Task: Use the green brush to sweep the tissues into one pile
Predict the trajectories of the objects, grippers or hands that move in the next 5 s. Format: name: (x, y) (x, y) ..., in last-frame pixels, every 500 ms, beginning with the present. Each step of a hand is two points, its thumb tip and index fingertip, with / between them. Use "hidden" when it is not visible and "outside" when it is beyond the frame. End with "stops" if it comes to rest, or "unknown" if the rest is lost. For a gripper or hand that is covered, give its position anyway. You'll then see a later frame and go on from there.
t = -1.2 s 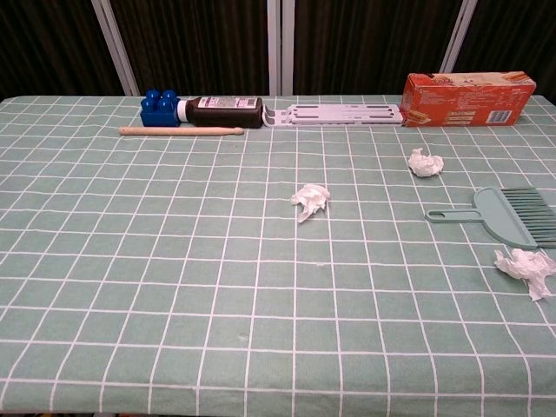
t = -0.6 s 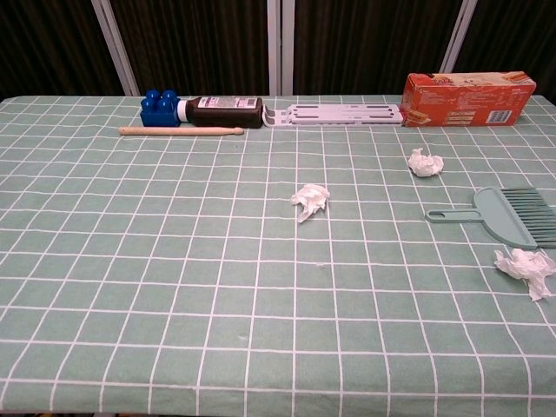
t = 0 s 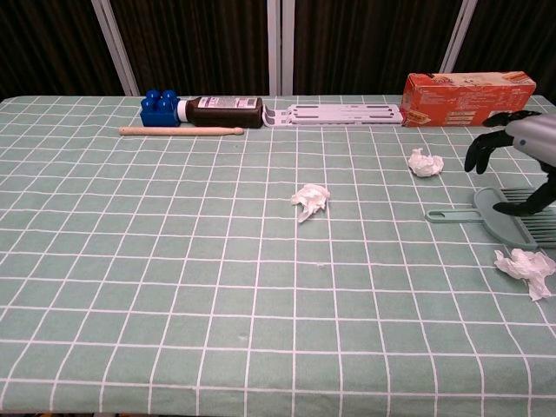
green hand brush: (506, 217) (506, 217) (506, 217) (521, 204) (549, 175) hidden (457, 229) (374, 192) (356, 150) (394, 129) (447, 135)
crumpled white tissue: (526, 270) (526, 270) (526, 270) (526, 270) (526, 270) (509, 266) (448, 248) (367, 217) (342, 208) stops
five-fingered robot hand: (494, 207)/(467, 169) (472, 219)/(452, 192) (460, 226)/(445, 206) (474, 212)/(463, 194) (506, 181)/(497, 161) outside (423, 187)/(422, 168) (338, 156)/(338, 137) (322, 113)/(323, 92) (359, 94)/(358, 75) (407, 109)/(402, 93)

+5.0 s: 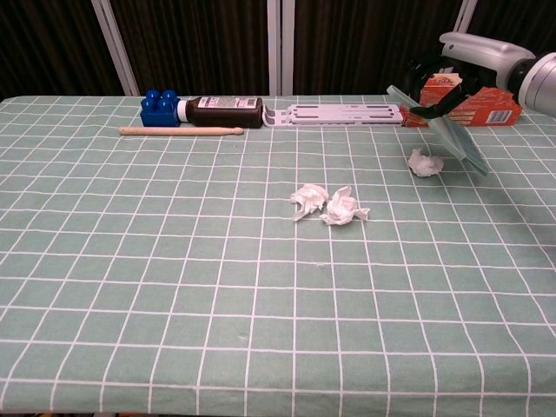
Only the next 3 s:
green hand brush: (450, 136) (386, 155) (335, 162) (358, 154) (477, 160) (506, 184) (507, 189)
crumpled white tissue: (344, 208) (343, 209) (332, 222) (324, 230) stops
crumpled white tissue: (426, 163) (383, 173) (325, 191) (314, 195) stops
crumpled white tissue: (309, 200) (309, 200) (296, 202) (280, 205) stops
five-fingered robot hand: (410, 110)/(405, 94) (356, 124)/(351, 108) (309, 125)/(306, 106) (331, 121)/(326, 102) (434, 152)/(424, 135) (482, 166)/(463, 138) outside

